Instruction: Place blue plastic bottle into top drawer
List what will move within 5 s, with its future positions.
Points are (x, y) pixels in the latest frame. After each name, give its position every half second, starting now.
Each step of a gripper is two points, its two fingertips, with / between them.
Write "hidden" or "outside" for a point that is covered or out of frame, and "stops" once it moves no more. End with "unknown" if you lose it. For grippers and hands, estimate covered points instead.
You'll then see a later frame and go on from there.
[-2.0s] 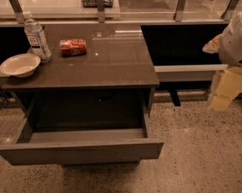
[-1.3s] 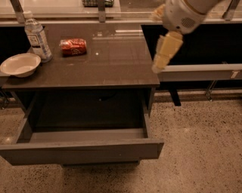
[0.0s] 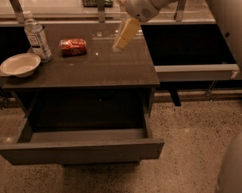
clear plastic bottle with blue and white label: (38, 38) (38, 38) (38, 38) (38, 38) (38, 38) (38, 38) (38, 38) (38, 38) (36, 39) (39, 32) (46, 20)
robot gripper with yellow fingers: (116, 49)/(114, 0) (91, 44)/(93, 0) (80, 42)/(84, 0) (70, 41)/(78, 1) (51, 38)/(70, 3) (40, 38)/(59, 6) (31, 39)/(50, 10) (23, 40)/(38, 15) (18, 35)/(25, 21) (23, 25)/(30, 13) outside

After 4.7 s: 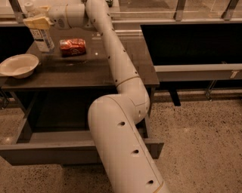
clear plastic bottle with blue and white label: (40, 29) (49, 16) (57, 2) (69, 0) (74, 0) (69, 3) (69, 11) (80, 59) (89, 82) (94, 89) (100, 97)
robot gripper with yellow fingers: (25, 21)/(31, 11) outside outside outside outside outside (57, 0)/(65, 0) (67, 48)/(75, 36) (75, 74)/(81, 59) (80, 83)/(86, 67) (88, 93)/(93, 77)

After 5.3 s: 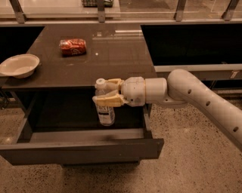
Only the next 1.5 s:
clear plastic bottle with blue and white label: (104, 103) (104, 108) (102, 113) (102, 118)
robot gripper with yellow fingers: (94, 99)/(98, 84) (95, 105)/(99, 91) (94, 112)/(97, 97) (92, 117)/(95, 100)

